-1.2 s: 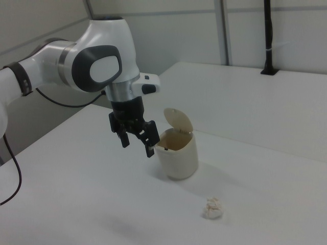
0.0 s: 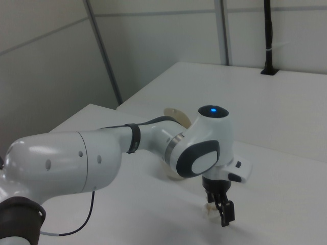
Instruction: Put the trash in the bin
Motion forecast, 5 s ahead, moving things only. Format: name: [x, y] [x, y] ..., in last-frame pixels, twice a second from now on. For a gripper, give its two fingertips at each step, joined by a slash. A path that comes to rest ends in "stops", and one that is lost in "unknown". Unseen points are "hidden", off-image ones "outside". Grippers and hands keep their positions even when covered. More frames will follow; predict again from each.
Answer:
crumpled white paper ball: [214, 208] [214, 208] [214, 208] [214, 207] [214, 203] [190, 171] [165, 139] [172, 148] [176, 154] hidden hidden
gripper: [226, 225]/[213, 203] [219, 221]/[210, 198] [214, 212]/[206, 190] [215, 212]/[207, 191] [214, 214]/[210, 204] [197, 171]/[195, 167] [160, 129]/[156, 127] [170, 130]/[164, 128] [176, 136]/[162, 131] [171, 158]/[155, 151] [154, 151]/[135, 144]

